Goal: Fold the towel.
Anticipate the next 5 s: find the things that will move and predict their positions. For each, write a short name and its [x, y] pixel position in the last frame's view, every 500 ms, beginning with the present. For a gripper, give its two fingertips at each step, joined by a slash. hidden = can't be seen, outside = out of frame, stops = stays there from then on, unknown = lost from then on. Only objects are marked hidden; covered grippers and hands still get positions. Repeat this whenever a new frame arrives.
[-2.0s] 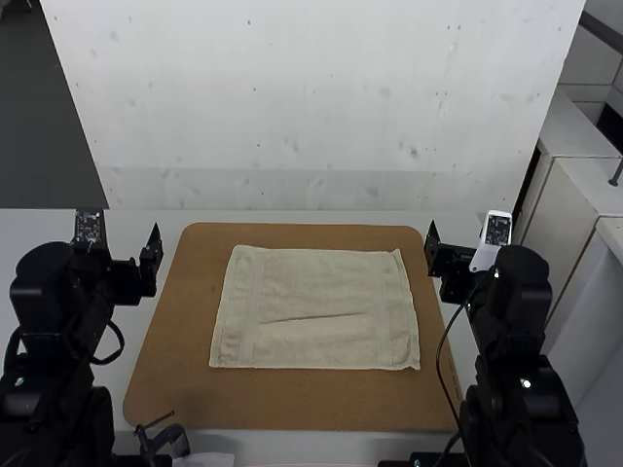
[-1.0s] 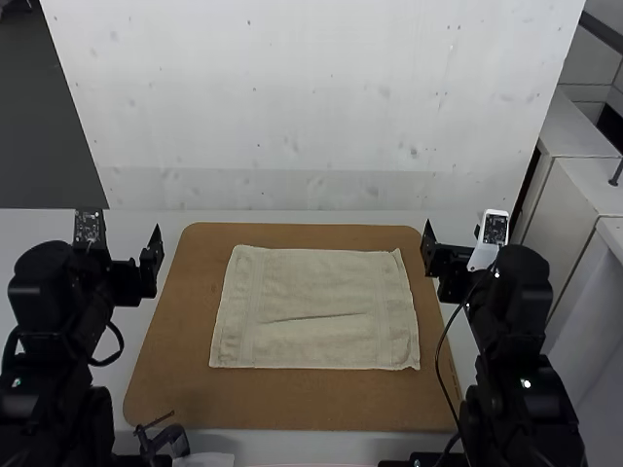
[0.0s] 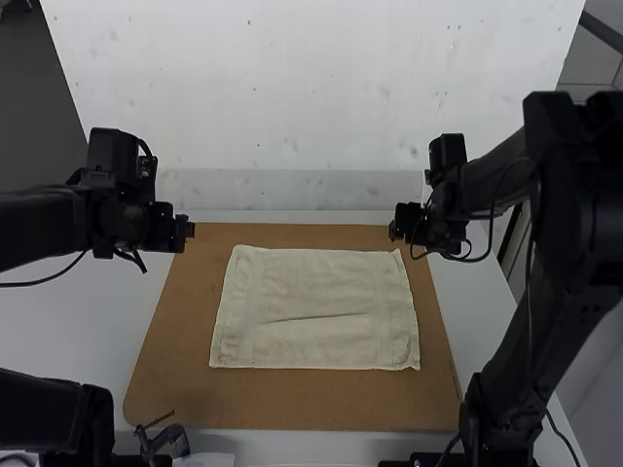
beige towel: [315, 308] [315, 308] [315, 308] [315, 308] [315, 308] [315, 308] [315, 308] [318, 298] [318, 293] [318, 289] [318, 287]
left gripper: [146, 231]/[193, 232] [149, 225]/[196, 226] [148, 228]/[194, 229] [153, 236]/[198, 237] [186, 245]/[225, 247] [212, 244]/[248, 249] [234, 255]/[239, 256] [234, 246]/[239, 247] [229, 250]/[234, 251] [224, 253]/[229, 254] [219, 262]/[224, 263]
right gripper: [391, 239]/[431, 243] [375, 248]/[411, 253] [377, 258]/[411, 260] [386, 262]/[401, 262] [390, 262]/[396, 262] [390, 263]/[396, 262] [389, 263]/[395, 262] [386, 243]/[391, 243] [391, 248]/[397, 248] [397, 253]/[402, 253] [404, 260]/[409, 260]

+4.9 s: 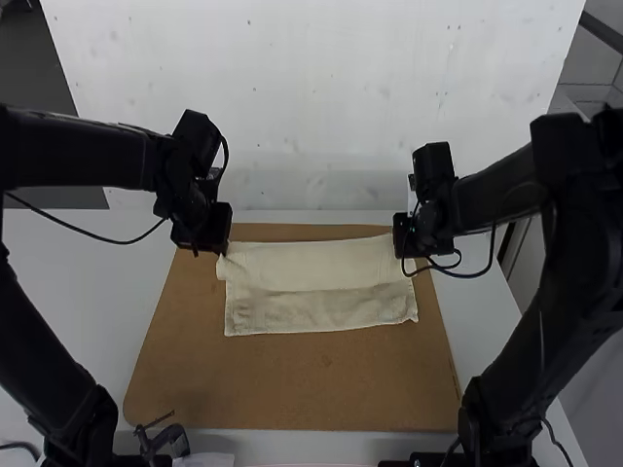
beige towel: [317, 285] [320, 295] [320, 303] [319, 303] [317, 307] [315, 309] [315, 309] [343, 306] [403, 294] [403, 289] [382, 291]
left gripper: [220, 256]/[225, 257] [216, 284]/[222, 285] [215, 300]/[221, 301] [213, 285]/[222, 285] [186, 244]/[215, 239] [170, 222]/[211, 214] [171, 233]/[212, 224] [170, 238]/[211, 230] [171, 240]/[212, 231] stops
right gripper: [401, 257]/[407, 257] [411, 273]/[417, 273] [409, 290]/[415, 289] [403, 287]/[413, 286] [399, 284]/[427, 284] [396, 302]/[435, 302] [398, 308]/[407, 305] [423, 301]/[431, 299] [478, 274]/[485, 271] [450, 250]/[457, 247] [374, 262]/[380, 259]

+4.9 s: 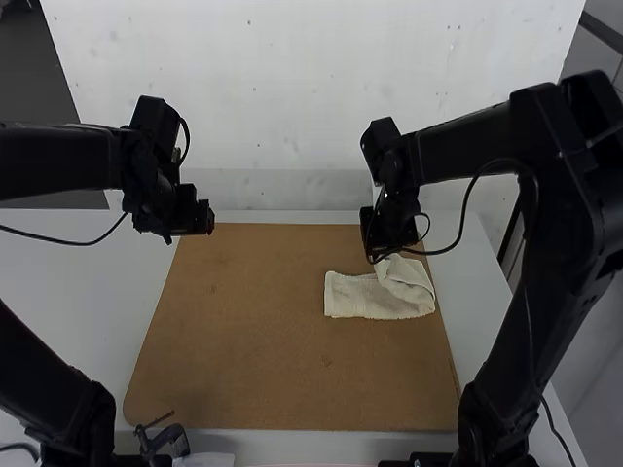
beige towel: [384, 291] [376, 293] [371, 294] [369, 294] [368, 294] [367, 295] stops
left gripper: [168, 244]/[209, 234] [169, 246]/[210, 236] [169, 247]/[210, 236] [170, 247]/[210, 235] [170, 246]/[210, 234] [171, 248]/[211, 236] [171, 249]/[211, 236] [170, 249]/[210, 235] [165, 243]/[207, 231] [157, 234]/[202, 225] [149, 224]/[198, 219]
right gripper: [378, 260]/[385, 257] [357, 270]/[364, 267] [333, 281]/[355, 274] [338, 278]/[357, 273] [337, 285]/[344, 283] [326, 297]/[333, 294] [317, 303]/[324, 300] [314, 287]/[337, 282] [348, 256]/[386, 253] [404, 224]/[448, 227] [459, 193]/[509, 201]

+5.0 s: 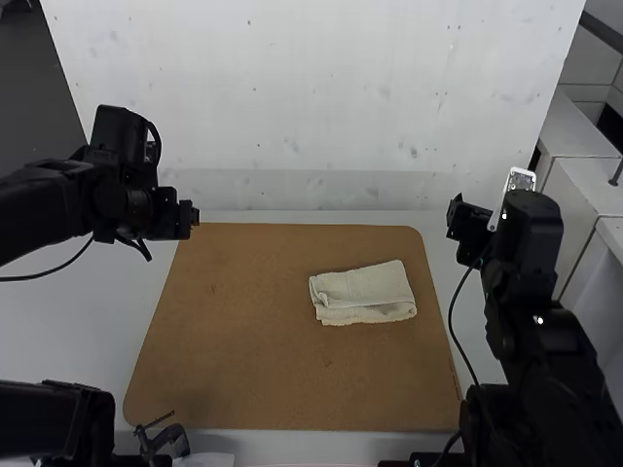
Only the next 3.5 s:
left gripper: [149, 224]/[198, 219] [124, 210]/[177, 201] [99, 197]/[157, 183] [93, 194]/[152, 185] [101, 199]/[158, 199] [113, 208]/[167, 218] [122, 216]/[174, 229] [124, 217]/[175, 230]
right gripper: [459, 193]/[509, 201] [457, 199]/[507, 207] [455, 205]/[505, 214] [453, 207]/[503, 215] [451, 206]/[502, 215] [446, 213]/[497, 220] [441, 219]/[492, 226] [441, 219]/[492, 226]

